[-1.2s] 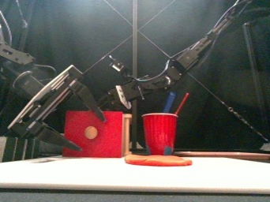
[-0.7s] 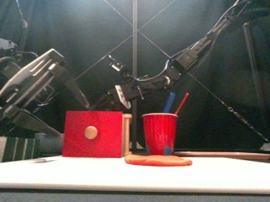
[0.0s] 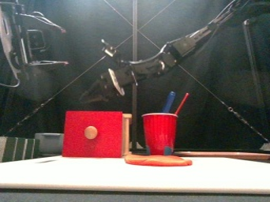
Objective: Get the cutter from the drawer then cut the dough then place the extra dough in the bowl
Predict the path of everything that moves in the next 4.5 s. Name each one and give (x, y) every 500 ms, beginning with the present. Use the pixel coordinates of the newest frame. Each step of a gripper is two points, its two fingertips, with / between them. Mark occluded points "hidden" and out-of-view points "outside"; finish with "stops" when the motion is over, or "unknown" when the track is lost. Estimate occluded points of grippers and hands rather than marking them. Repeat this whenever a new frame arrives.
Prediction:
round metal cutter with handle: hidden hidden hidden hidden hidden hidden hidden (99, 95) (140, 91) (190, 99)
robot's left gripper: (66, 65)/(62, 34) (66, 70)/(62, 48) (67, 72)/(65, 54) (67, 72)/(64, 56) (67, 70)/(62, 54) (66, 71)/(61, 55) (63, 76)/(59, 61) (61, 79)/(58, 63) (61, 79)/(58, 64) (63, 78)/(61, 62)
robot's right gripper: (81, 93)/(81, 93) (95, 64)/(95, 64) (102, 71)/(107, 82) (97, 91)/(102, 98) (96, 106)/(101, 110) (97, 119)/(102, 121) (96, 119)/(98, 120) (98, 79)/(101, 81) (128, 63)/(129, 66) (191, 86)/(190, 89)

